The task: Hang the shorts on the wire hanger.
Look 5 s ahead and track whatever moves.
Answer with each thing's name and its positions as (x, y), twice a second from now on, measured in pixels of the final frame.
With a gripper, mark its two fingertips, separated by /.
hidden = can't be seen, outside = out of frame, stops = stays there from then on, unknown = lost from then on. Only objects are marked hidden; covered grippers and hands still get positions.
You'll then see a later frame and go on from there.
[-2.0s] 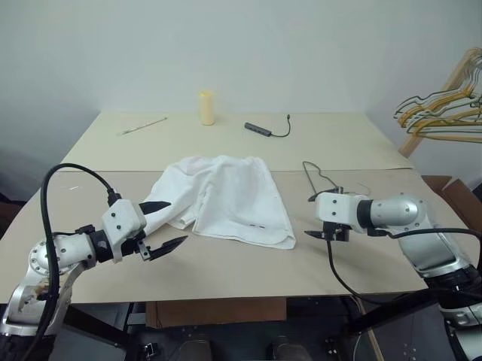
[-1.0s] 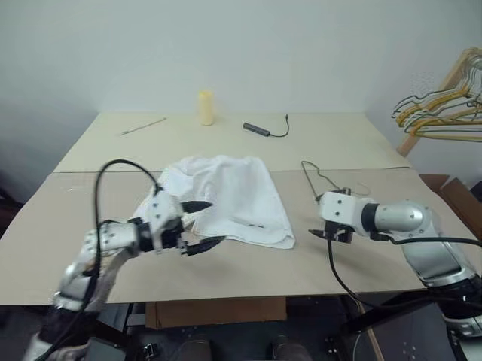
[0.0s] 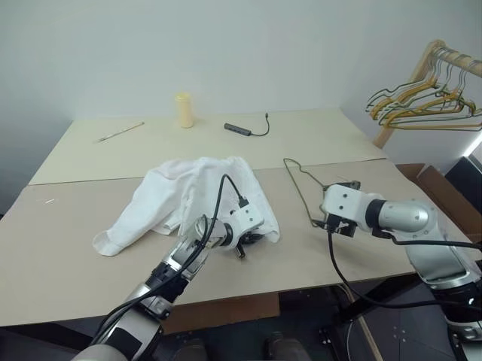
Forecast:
white shorts: (197, 202) (181, 206) (168, 211) (161, 212) (154, 213) (179, 191) (215, 175) (210, 202) (197, 235) (201, 244) (200, 247)
green wire hanger: (313, 189) (309, 188) (311, 189) (315, 189) (319, 190) (325, 192) (317, 188) (314, 188) (326, 194) (322, 193) (319, 192)
left gripper: (261, 234)/(264, 237) (229, 247)/(231, 250) (182, 250)/(184, 254) (146, 247)/(149, 252) (109, 244)/(114, 250) (143, 199)/(145, 202) (181, 167)/(183, 171) (140, 223)/(143, 229) (120, 285)/(120, 291) (131, 283)/(126, 302) (152, 235)/(154, 267)
right gripper: (322, 190)/(311, 220) (319, 190)/(309, 220) (289, 197)/(283, 220) (260, 203)/(257, 217) (230, 210)/(230, 214) (252, 174)/(253, 178) (290, 184)/(291, 188) (279, 232)/(279, 235) (276, 253)/(276, 257) (285, 258)/(280, 275) (298, 217)/(288, 229)

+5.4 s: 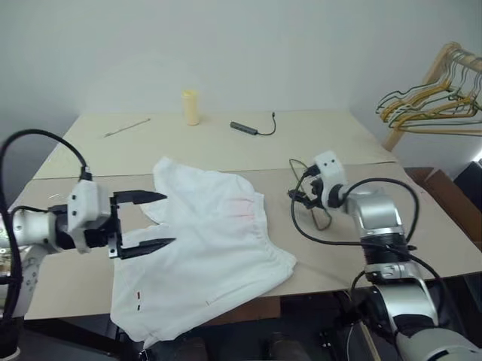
green wire hanger: (317, 191) (310, 190) (306, 188) (297, 169) (260, 146) (236, 143) (230, 145) (212, 137) (183, 117) (189, 118) (188, 123)
left gripper: (168, 197)/(176, 239) (185, 206)/(191, 250) (196, 206)/(202, 248) (208, 183)/(221, 191) (217, 150)/(227, 149) (216, 137)/(221, 136) (210, 136)/(213, 136) (188, 121)/(191, 122) (149, 100)/(154, 101) (156, 99)/(160, 101) (156, 102)/(160, 103)
right gripper: (309, 184)/(294, 193) (306, 200)/(300, 205) (307, 203)/(304, 206) (301, 190)/(299, 192) (276, 182)/(274, 184) (260, 184)/(258, 186) (257, 185)/(253, 192) (255, 186)/(243, 206) (250, 200)/(248, 217) (232, 205)/(230, 220) (231, 213)/(229, 215)

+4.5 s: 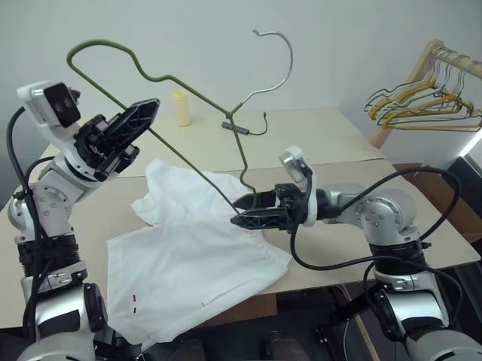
white shorts: (193, 253) (193, 253) (193, 253) (192, 253) (193, 253) (194, 252) (194, 252) (198, 250) (198, 249) (205, 244) (217, 233)
green wire hanger: (189, 118) (188, 123) (219, 139) (279, 193) (307, 228) (303, 230) (301, 231) (291, 224) (283, 215) (280, 202) (278, 182)
left gripper: (156, 99)/(160, 101) (156, 102)/(160, 103) (181, 149)/(190, 164) (188, 192)/(195, 219) (187, 215)/(188, 248) (184, 223)/(185, 257) (182, 225)/(183, 259) (182, 227)/(183, 260) (182, 232)/(184, 264) stops
right gripper: (232, 205)/(230, 220) (231, 213)/(229, 215) (251, 216)/(248, 218) (304, 251)/(302, 254) (332, 272)/(330, 275) (328, 271)/(327, 274) (331, 272)/(330, 275) (325, 263)/(323, 266) (315, 253)/(313, 256) (308, 240)/(306, 243) (304, 223)/(303, 225)

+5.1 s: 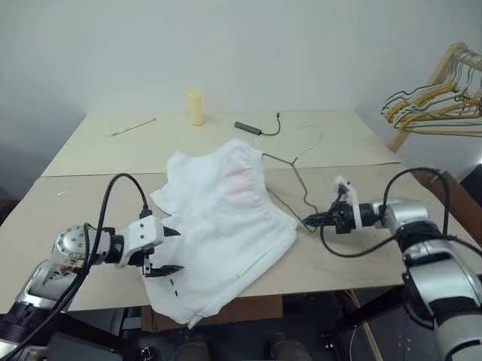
white shorts: (219, 231) (204, 235) (193, 243) (188, 247) (186, 247) (185, 248) (184, 247) (179, 247) (177, 247) (183, 245) (208, 240)
green wire hanger: (277, 178) (255, 176) (230, 183) (225, 190) (221, 190) (217, 190) (215, 178) (208, 174) (208, 176) (206, 175) (207, 178)
left gripper: (182, 235)/(185, 267) (174, 139)/(190, 174) (182, 144)/(189, 179) (187, 169)/(187, 197) (188, 178)/(190, 195) (189, 187)/(193, 193) (185, 180)/(189, 185) (178, 175)/(182, 180) (177, 178)/(181, 182) (175, 178)/(178, 183) (174, 182)/(178, 188)
right gripper: (304, 220)/(302, 222) (292, 209)/(291, 211) (276, 208)/(275, 211) (275, 211)/(273, 214) (273, 209)/(271, 212) (270, 208)/(269, 211) (277, 171)/(268, 193) (296, 194)/(279, 209) (256, 218)/(244, 228) (256, 215)/(255, 217) (279, 197)/(278, 200)

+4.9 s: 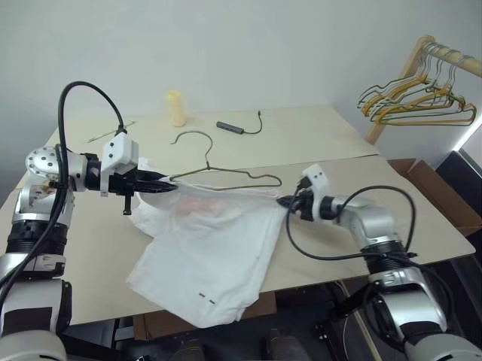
white shorts: (206, 241) (218, 238) (223, 231) (222, 232) (223, 234) (224, 235) (226, 237) (227, 239) (243, 231) (312, 224) (384, 212)
green wire hanger: (207, 178) (208, 181) (207, 181) (208, 181) (210, 182) (211, 182) (215, 183) (220, 183) (256, 173) (353, 172) (445, 159)
left gripper: (174, 182)/(178, 187) (174, 184)/(178, 189) (172, 182)/(175, 188) (172, 182)/(176, 187) (174, 183)/(179, 188) (177, 182)/(181, 187) (175, 174)/(181, 188) (171, 158)/(180, 186) (156, 123)/(175, 152) (173, 124)/(190, 155) (188, 133)/(201, 167)
right gripper: (277, 199)/(276, 201) (288, 192)/(287, 195) (286, 174)/(285, 176) (271, 169)/(269, 172) (258, 178)/(257, 181) (258, 172)/(253, 191) (261, 176)/(256, 194) (266, 185)/(263, 195) (298, 188)/(296, 192) (373, 196)/(371, 199) (435, 174)/(433, 177)

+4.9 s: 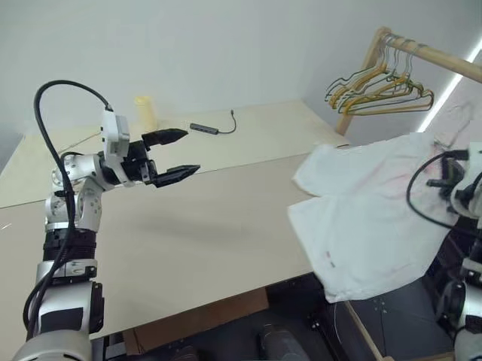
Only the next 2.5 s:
white shorts: (377, 212) (414, 211) (422, 212) (424, 213) (422, 207) (426, 207)
green wire hanger: (437, 159) (477, 156) (479, 165) (480, 165) (479, 143) (480, 147)
left gripper: (188, 133)/(201, 166) (187, 133)/(200, 170) (187, 139)/(200, 174) (187, 139)/(199, 174) (187, 140)/(199, 175) (159, 173)/(177, 199)
right gripper: (429, 181)/(426, 184) (461, 144)/(459, 147) (468, 175)/(465, 178) (470, 183)/(468, 187) outside (379, 81)/(348, 100)

